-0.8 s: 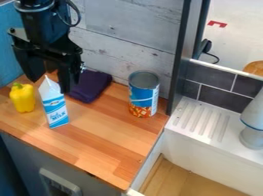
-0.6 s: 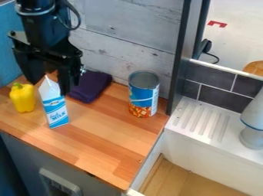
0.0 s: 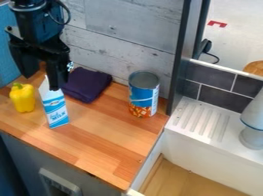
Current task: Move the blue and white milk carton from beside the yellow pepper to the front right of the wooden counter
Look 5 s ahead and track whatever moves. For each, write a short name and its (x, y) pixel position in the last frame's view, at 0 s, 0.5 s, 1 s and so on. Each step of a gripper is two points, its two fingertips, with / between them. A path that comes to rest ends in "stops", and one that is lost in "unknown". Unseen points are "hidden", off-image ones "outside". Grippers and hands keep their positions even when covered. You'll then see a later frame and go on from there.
blue and white milk carton: (54, 104) (54, 104) (54, 104) (54, 104) (54, 104) (52, 103) (55, 94) (57, 85) (60, 77) (79, 98) (99, 119)
black robot gripper: (27, 78)/(54, 90) (22, 64)/(51, 68) (18, 62)/(48, 60) (21, 74)/(51, 70) (26, 84)/(58, 81) (29, 91)/(59, 87) (33, 83)/(62, 79) (37, 74)/(65, 72) (41, 66)/(68, 64) (62, 86)/(88, 87) (82, 107)/(108, 111)

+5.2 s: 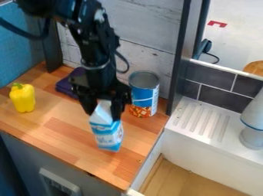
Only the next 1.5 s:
blue and white milk carton: (106, 127) (106, 130) (105, 134) (104, 137)
black robot gripper: (91, 115)/(116, 120) (82, 101)/(110, 107) (74, 87)/(104, 93) (67, 76)/(99, 82)

